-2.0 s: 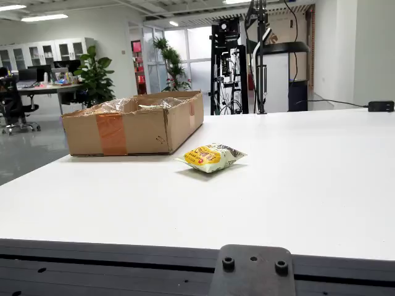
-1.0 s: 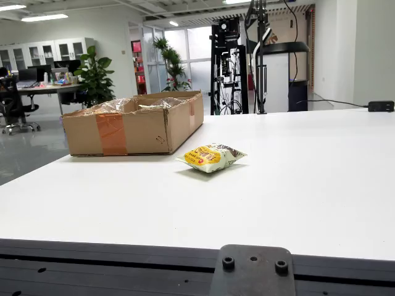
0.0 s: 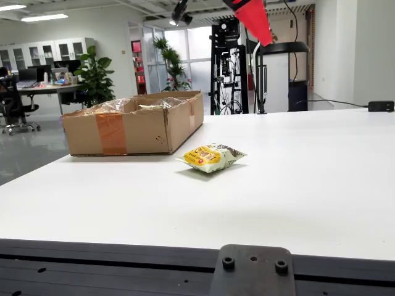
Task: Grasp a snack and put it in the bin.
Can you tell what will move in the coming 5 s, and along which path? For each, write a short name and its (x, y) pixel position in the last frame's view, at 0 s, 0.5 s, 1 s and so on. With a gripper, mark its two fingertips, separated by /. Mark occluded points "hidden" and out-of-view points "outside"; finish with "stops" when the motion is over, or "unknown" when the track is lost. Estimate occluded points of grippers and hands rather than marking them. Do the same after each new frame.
yellow and pale green snack packet: (211, 158) (211, 158) (211, 158) (211, 158) (211, 158) (211, 158) (211, 158) (210, 157) (211, 156) (220, 149) (229, 139)
red-fingered robot gripper: (268, 45)/(257, 37) (246, 79)/(230, 71) (224, 113)/(204, 105) (230, 138)/(208, 128) (225, 147)/(203, 137) (220, 155)/(199, 145) (221, 161)/(201, 151) (219, 164)/(201, 154) (218, 165)/(203, 156) (225, 160)/(212, 151) (232, 150)/(222, 142)

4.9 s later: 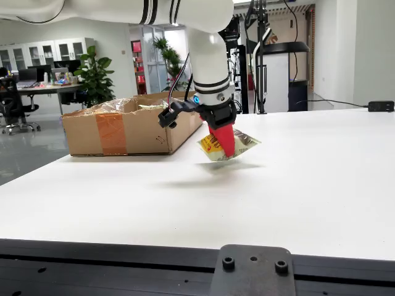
yellow and pale green snack packet: (227, 144) (236, 117) (228, 81) (204, 51) (180, 35) (150, 31) (136, 48) (135, 78) (134, 107) (134, 113) (134, 113)
red-fingered robot gripper: (230, 155)/(220, 147) (241, 128)/(230, 121) (233, 91)/(222, 85) (207, 61)/(199, 57) (182, 45)/(176, 42) (150, 41)/(148, 39) (131, 39)/(131, 34) (123, 36)/(126, 26) (115, 33)/(120, 19) outside outside

